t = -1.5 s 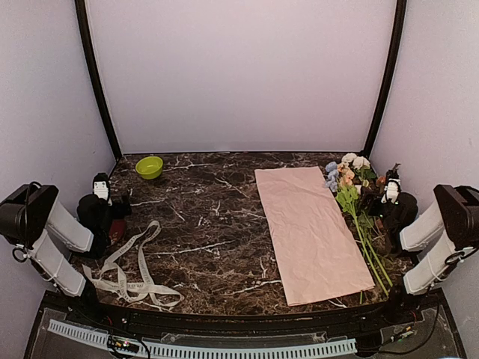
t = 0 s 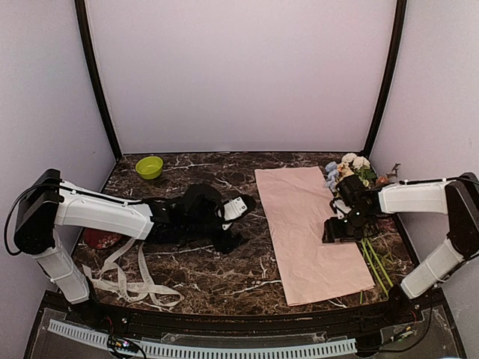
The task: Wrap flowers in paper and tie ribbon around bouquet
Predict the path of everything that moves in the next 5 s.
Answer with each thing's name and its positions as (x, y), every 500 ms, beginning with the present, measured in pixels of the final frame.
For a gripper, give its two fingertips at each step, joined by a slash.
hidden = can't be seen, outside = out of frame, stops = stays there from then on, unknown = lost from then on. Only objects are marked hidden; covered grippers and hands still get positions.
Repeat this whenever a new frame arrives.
pink wrapping paper: (311, 235) (283, 229) (254, 224) (252, 224) (253, 222) (254, 221) (255, 218) (256, 214) stops
robot's left gripper: (237, 221)/(249, 240) (226, 236)/(235, 259) (205, 250)/(205, 276) (200, 252)/(199, 270) (202, 253)/(202, 268) (201, 256)/(200, 267) (203, 253)/(203, 253) (202, 222)/(202, 222) (201, 227)/(201, 227) (199, 231)/(199, 231) (196, 234)/(196, 234)
robot's right gripper: (323, 240)/(341, 239) (258, 238)/(274, 236) (278, 232)/(296, 232) (283, 240)/(300, 239) (283, 239)/(301, 238) (286, 239)/(303, 238) (287, 235)/(304, 235) (291, 216)/(308, 219) (291, 216)/(303, 205) (283, 235)/(287, 210) (275, 228)/(278, 202)

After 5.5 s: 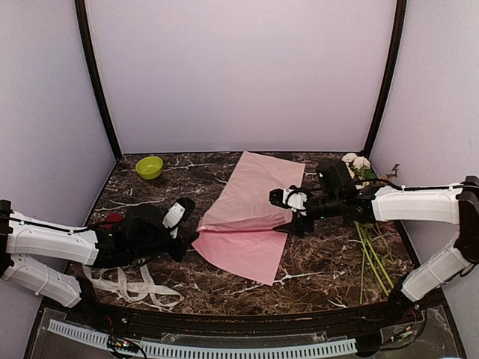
pink wrapping paper: (251, 216) (251, 216) (251, 216) (251, 216) (254, 217) (253, 224) (260, 230) (261, 233) (245, 228) (218, 218) (213, 220)
robot's left gripper: (198, 234)/(198, 234) (199, 237)/(199, 237) (201, 241)/(201, 241) (201, 240)/(201, 240) (201, 239)/(207, 246) (228, 217)/(237, 243) (206, 213)/(212, 251) (232, 226)/(242, 252) (231, 221)/(231, 221) (170, 222)/(170, 222) (152, 223)/(152, 223)
robot's right gripper: (274, 230)/(276, 203) (279, 236)/(280, 210) (295, 229)/(303, 195) (284, 254)/(284, 229) (277, 233)/(277, 232) (271, 226)/(271, 226) (280, 216)/(280, 216) (269, 214)/(269, 214) (269, 208)/(269, 190) (266, 195)/(266, 195) (248, 221)/(248, 221)

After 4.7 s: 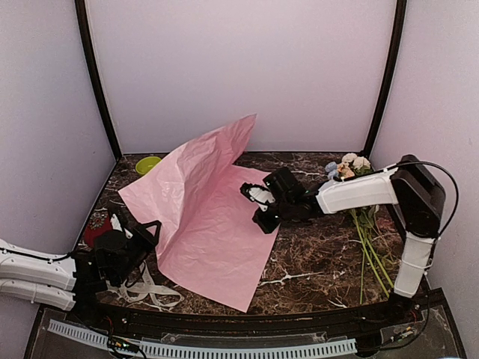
pink wrapping paper: (206, 213) (219, 226) (231, 238) (239, 244) (243, 246) (247, 247) stops
peach flower with thick green stem: (359, 221) (359, 221) (359, 221) (359, 221) (359, 221) (359, 221) (357, 205) (308, 188) (260, 184) (240, 205) (239, 206)
robot's left gripper: (159, 223)/(159, 223) (148, 225)/(148, 225) (156, 221)/(156, 221) (163, 234)/(163, 234) (143, 227)/(167, 217) (140, 213)/(167, 209) (143, 210)/(171, 208) (149, 206)/(177, 208) (156, 214)/(182, 214) (160, 226)/(186, 227) (160, 224)/(187, 226)
robot's right gripper: (254, 219)/(254, 219) (259, 228)/(260, 227) (273, 258)/(273, 258) (300, 248)/(302, 247) (332, 218)/(345, 216) (348, 219)/(355, 219) (352, 208)/(353, 208) (316, 140)/(317, 140) (251, 176)/(252, 176) (242, 185)/(253, 189) (341, 191)/(351, 192)

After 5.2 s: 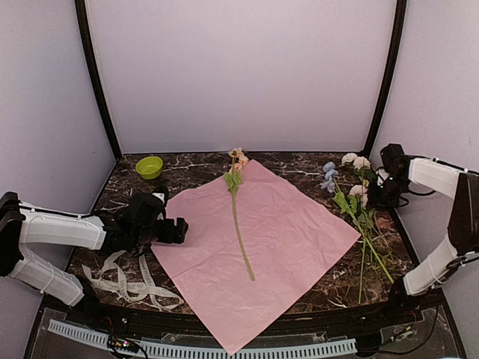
rust-red flower sprig with bent stem: (382, 209) (382, 209) (382, 209) (381, 208) (382, 196) (382, 195) (387, 172) (371, 140) (302, 166) (242, 191) (242, 196)
pale pink leafy flower stem: (364, 234) (364, 234) (364, 234) (363, 233) (364, 224) stops
robot's right gripper: (366, 206)/(375, 208) (370, 220)/(381, 222) (369, 227)/(378, 229) (372, 229)/(372, 229) (376, 214)/(376, 214) (371, 219)/(372, 220) (373, 182)/(373, 182) (374, 132)/(374, 132) (273, 150)/(274, 150) (240, 200)/(240, 200) (243, 214)/(249, 216)

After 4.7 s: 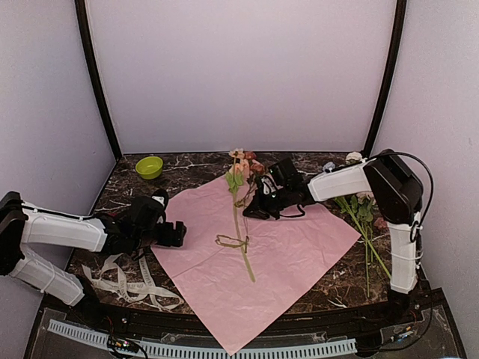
small dark pink flower: (385, 239) (385, 239) (385, 239) (385, 239) (385, 239) (382, 232) (309, 217) (236, 203) (222, 207) (222, 213) (222, 213)
robot's left gripper: (159, 226)/(186, 229) (159, 228)/(186, 231) (159, 228)/(186, 232) (172, 203)/(199, 212) (175, 205)/(201, 216) (175, 204)/(200, 215) (176, 204)/(201, 213) (172, 208)/(198, 215) (166, 212)/(192, 218) (167, 214)/(193, 221) (183, 196)/(206, 205)
robot's right gripper: (244, 214)/(244, 214) (246, 215)/(256, 218) (307, 185)/(319, 187) (376, 219)/(389, 225) (377, 232)/(384, 235) (392, 218)/(393, 219) (365, 129)/(365, 129) (220, 185)/(220, 185) (219, 190)/(227, 190) (304, 166)/(317, 167) (367, 211)/(377, 215)

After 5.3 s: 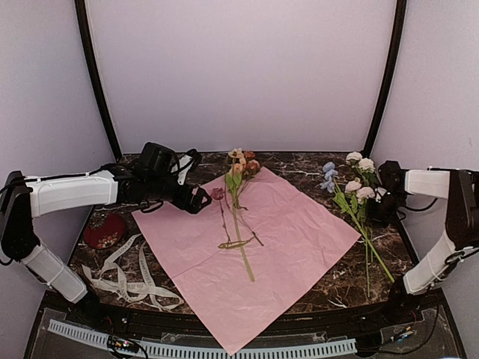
pale pink leafy flower stem: (364, 227) (362, 227) (365, 223) (367, 174) (281, 187) (241, 199) (242, 203) stops
white flower stem: (366, 195) (366, 195) (366, 195) (366, 195) (366, 195) (366, 195) (366, 195) (366, 195) (368, 195) (391, 167) (394, 120)
robot's left gripper: (189, 190)/(211, 201) (189, 194)/(211, 207) (189, 195)/(211, 207) (186, 193)/(207, 204) (184, 194)/(206, 205) stops
robot's right gripper: (366, 223)/(372, 225) (361, 225)/(367, 227) (367, 220)/(368, 220) (373, 170)/(374, 171) (251, 182)/(251, 182) (239, 192)/(248, 195) (311, 175)/(325, 178) (360, 210)/(377, 213) (367, 205)/(368, 206) (393, 175)/(393, 175) (406, 145)/(406, 145)

